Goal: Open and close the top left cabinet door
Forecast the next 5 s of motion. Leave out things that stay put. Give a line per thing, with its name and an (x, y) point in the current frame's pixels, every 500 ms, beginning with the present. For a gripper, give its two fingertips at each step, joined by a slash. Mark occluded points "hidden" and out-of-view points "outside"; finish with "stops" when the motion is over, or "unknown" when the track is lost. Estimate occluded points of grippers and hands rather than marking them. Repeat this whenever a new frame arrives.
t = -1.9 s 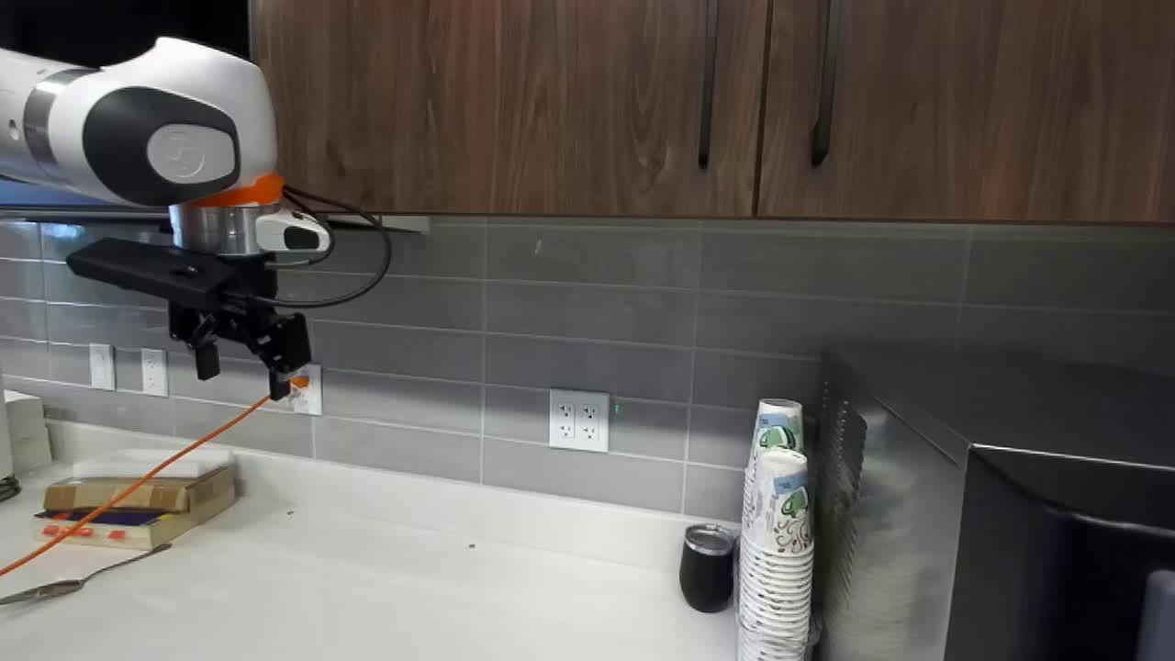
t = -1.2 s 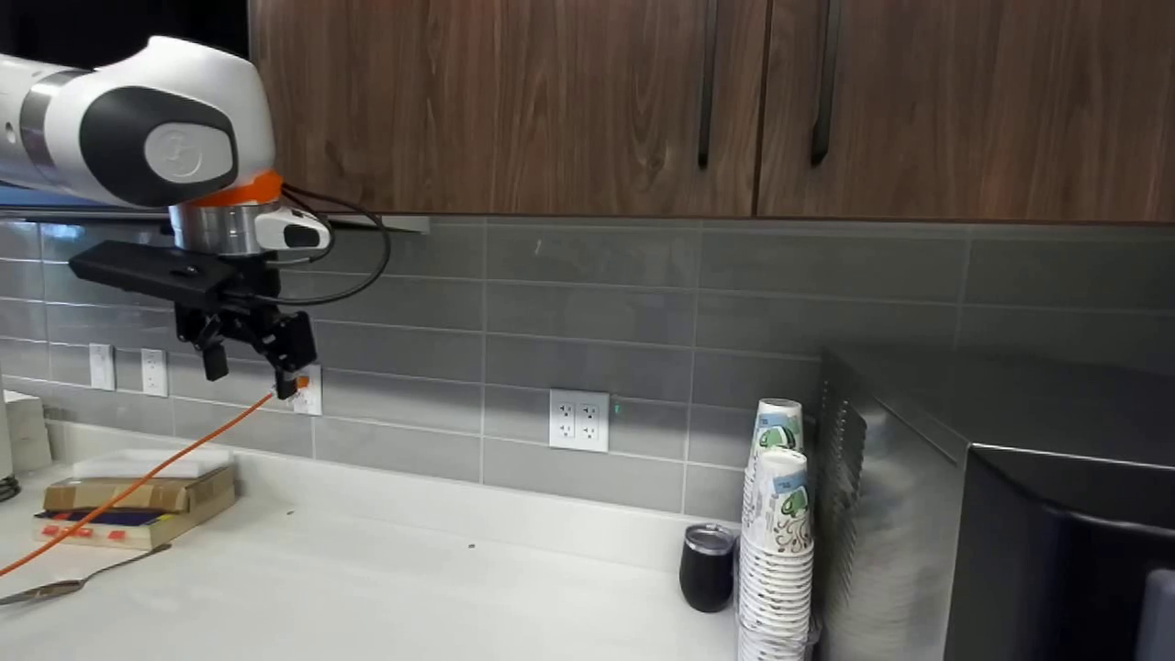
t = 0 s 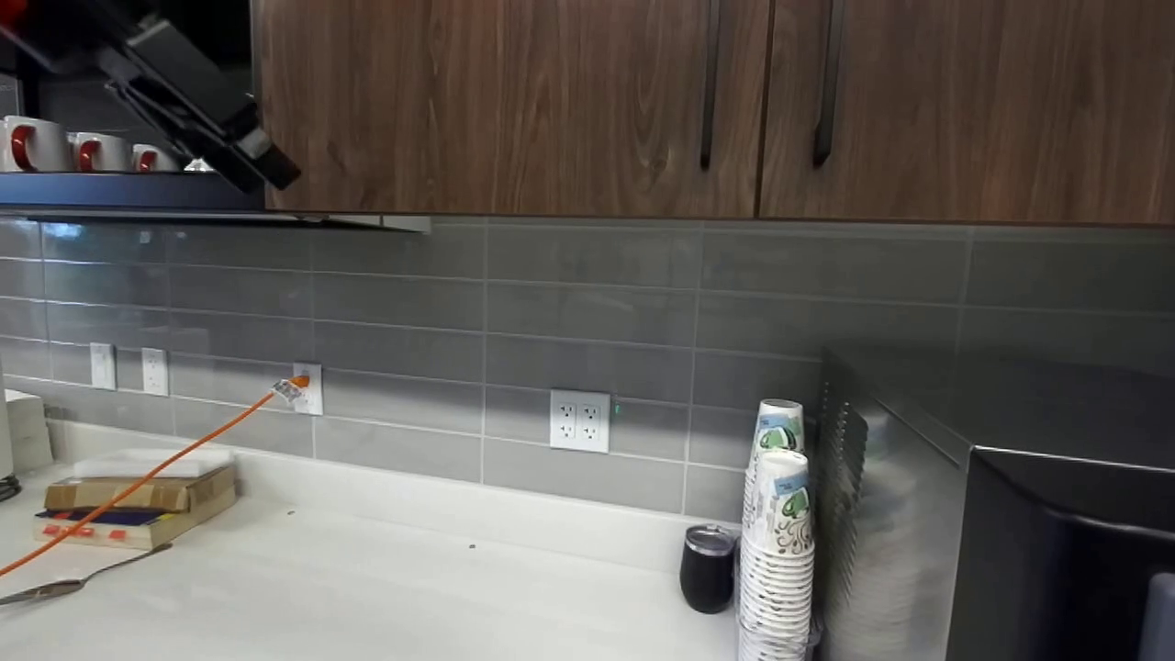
gripper: (295, 181)/(262, 190) outside/(354, 13) outside outside outside outside/(676, 27) outside/(698, 45) outside/(713, 40) outside/(730, 42) outside/(731, 36) outside/(734, 13)

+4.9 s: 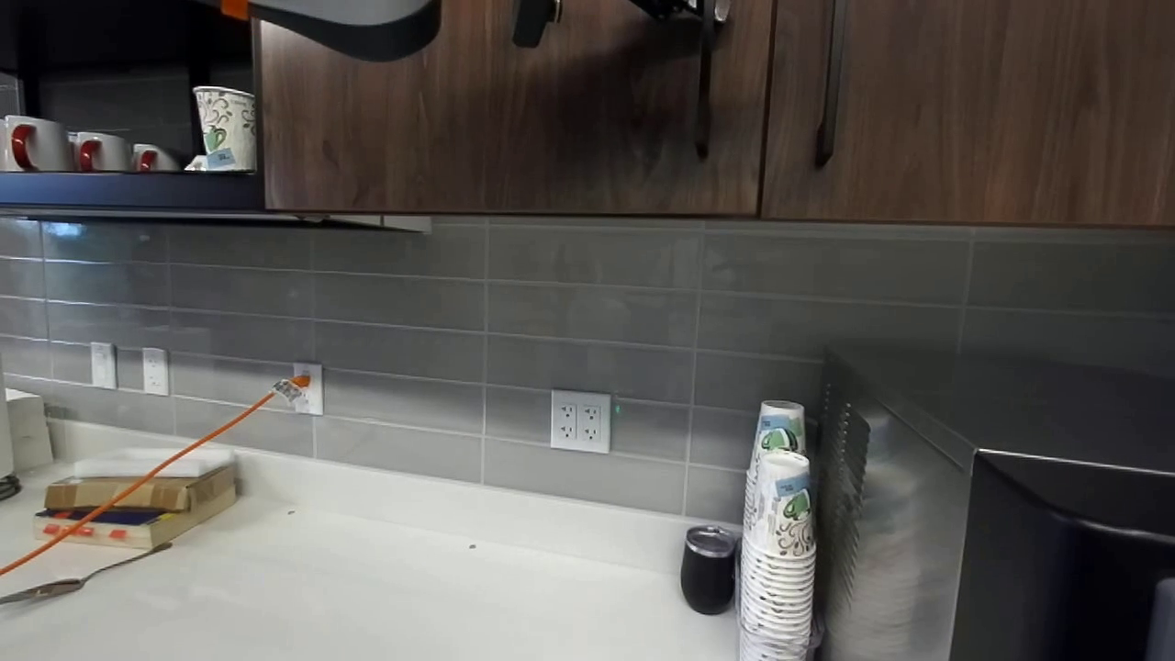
brown wooden cabinet door with black handle: (512, 105) (509, 103) (494, 99) (478, 95) stops
gripper: outside/(732, 16) outside outside outside outside outside/(571, 5) outside/(538, 45) outside/(537, 52) outside/(530, 52) outside/(504, 21) outside

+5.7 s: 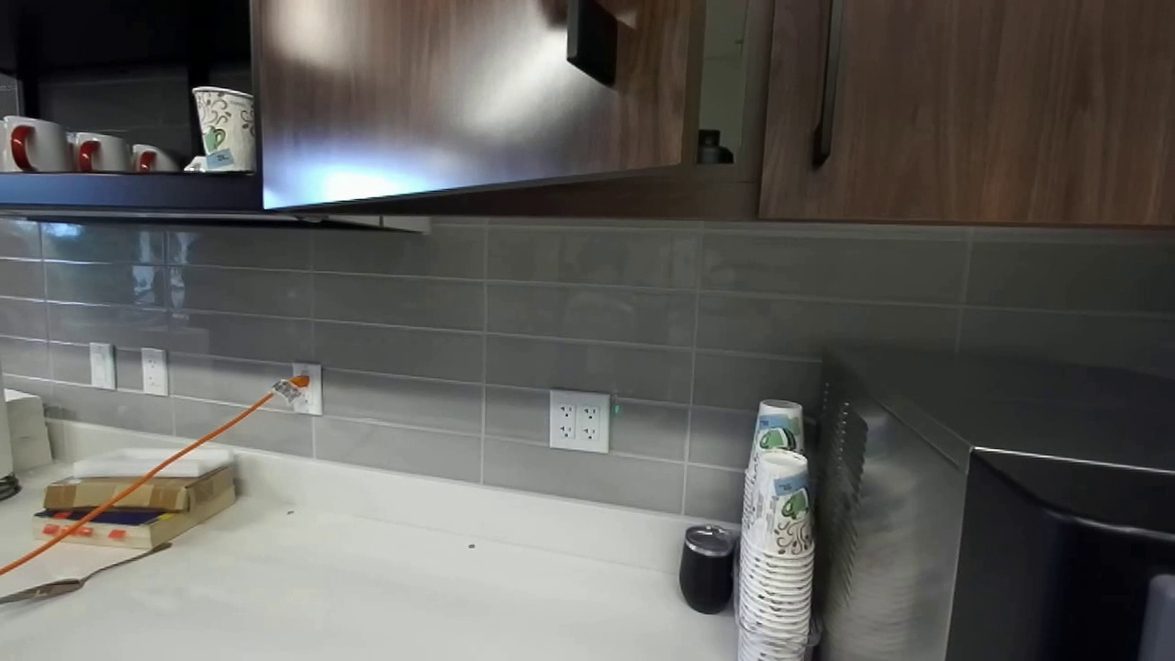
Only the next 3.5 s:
brown wooden cabinet door with black handle: (470, 94) (489, 98) (501, 101) (508, 104) stops
gripper: outside outside outside/(593, 14) outside/(615, 32) (646, 31)/(570, 43) (621, 43)/(548, 49) (584, 40)/(511, 54) (546, 84)/(472, 99)

